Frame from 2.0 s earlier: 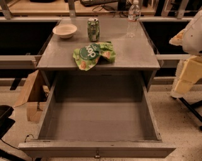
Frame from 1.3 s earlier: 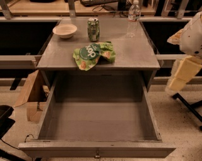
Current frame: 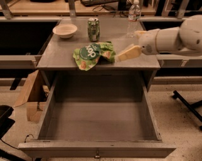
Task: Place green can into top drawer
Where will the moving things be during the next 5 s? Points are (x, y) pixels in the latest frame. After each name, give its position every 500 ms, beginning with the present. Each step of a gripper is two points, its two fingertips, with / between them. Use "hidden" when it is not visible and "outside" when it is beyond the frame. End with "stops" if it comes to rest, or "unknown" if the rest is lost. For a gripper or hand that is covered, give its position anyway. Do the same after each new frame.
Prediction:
green soda can: (93, 30) (93, 30) (93, 30) (93, 30) (93, 30) (93, 30) (93, 30) (93, 29) (93, 29) (95, 23) (97, 16)
white robot gripper with yellow fingers: (115, 59)/(135, 33) (113, 55)/(134, 30) (106, 50)/(128, 27) (97, 43)/(121, 23) (90, 36)/(113, 20) (83, 29)/(105, 17) (80, 28)/(98, 18) (81, 28)/(94, 19) (84, 26)/(90, 19) (86, 20)/(91, 12) (87, 14)/(93, 6)

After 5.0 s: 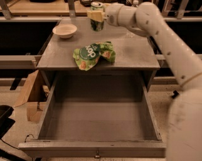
green soda can: (97, 16) (102, 29) (107, 45) (108, 58) (105, 61) (99, 70) (88, 88) (80, 98) (77, 102) (77, 104) (76, 107)
white robot gripper with yellow fingers: (87, 14)/(93, 6) (92, 28)/(97, 15) (98, 46)/(102, 30) (100, 60)/(103, 43) (96, 64)/(100, 47) (90, 73)/(94, 57) (78, 92)/(82, 76) (71, 101)/(75, 86) (68, 106)/(72, 91) (68, 108)/(71, 93) (67, 109)/(71, 95)

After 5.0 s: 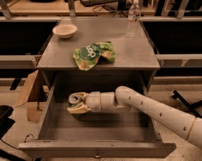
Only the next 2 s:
white robot gripper with yellow fingers: (67, 109)/(71, 95) (69, 114)/(74, 90) (71, 119)/(77, 85) (76, 116)/(77, 80) (82, 110)/(79, 73)

